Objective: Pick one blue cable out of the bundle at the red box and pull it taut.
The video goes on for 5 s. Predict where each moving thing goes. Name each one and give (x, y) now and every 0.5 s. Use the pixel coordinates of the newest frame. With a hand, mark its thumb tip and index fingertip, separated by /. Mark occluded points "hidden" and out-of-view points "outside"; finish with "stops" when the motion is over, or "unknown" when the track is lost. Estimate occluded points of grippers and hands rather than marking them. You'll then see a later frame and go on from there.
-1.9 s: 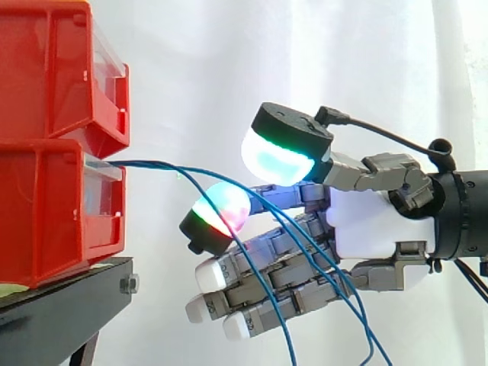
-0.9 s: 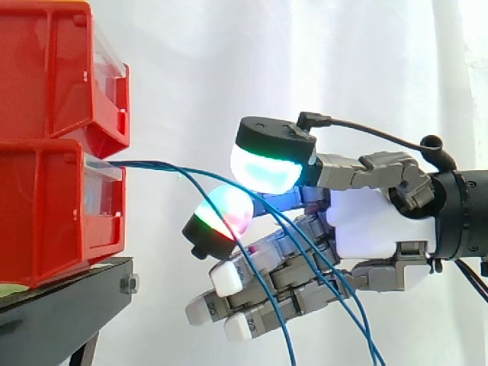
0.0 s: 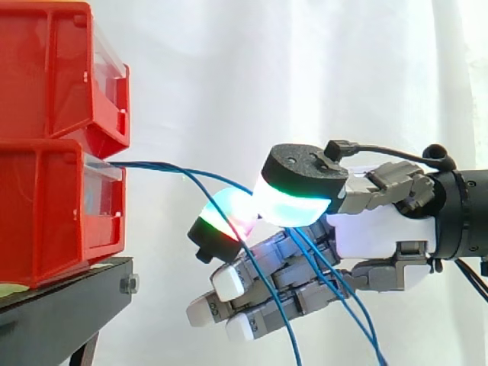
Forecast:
blue cable: (269, 213) (269, 212) (268, 211) (264, 210) (248, 211) (231, 218) (214, 225) (201, 230) stops
blue cable: (230, 225) (229, 225) (228, 225) (228, 225) (233, 221) (221, 226) (210, 230) (201, 234) stops
five-fingered robot hand: (278, 209)/(236, 207) (271, 199)/(235, 207) (264, 190)/(235, 207) (261, 187)/(234, 207) (270, 202)/(233, 206) (265, 193)/(233, 205) (260, 184)/(234, 203) (257, 175)/(234, 202) (259, 168)/(234, 202) (253, 171)/(233, 201) (253, 174)/(233, 203)

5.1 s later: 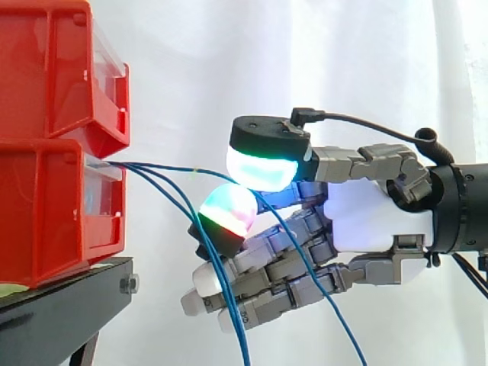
blue cable with small tag: (268, 206) (268, 206) (269, 208) (283, 206) (291, 210) (283, 223) (282, 226) (283, 224) (283, 225) stops
five-fingered robot hand: (253, 175)/(233, 203) (254, 176)/(233, 203) (258, 182)/(238, 208) (276, 185)/(256, 211) (300, 197)/(281, 225) (316, 221)/(296, 250) (319, 226)/(299, 255) (316, 223)/(295, 251) (316, 224)/(294, 252) (316, 225)/(294, 254) (318, 228)/(294, 256)

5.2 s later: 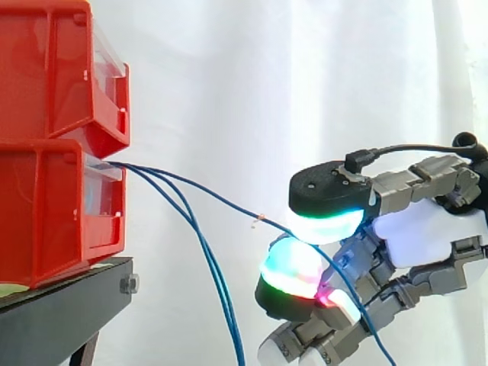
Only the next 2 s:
blue cable with small tag: (280, 227) (281, 229) (281, 230) (275, 240) (262, 261)
five-fingered robot hand: (318, 230)/(294, 256) (319, 231)/(296, 257) (319, 232)/(297, 259) (331, 258)/(308, 283) (353, 310)/(330, 331)

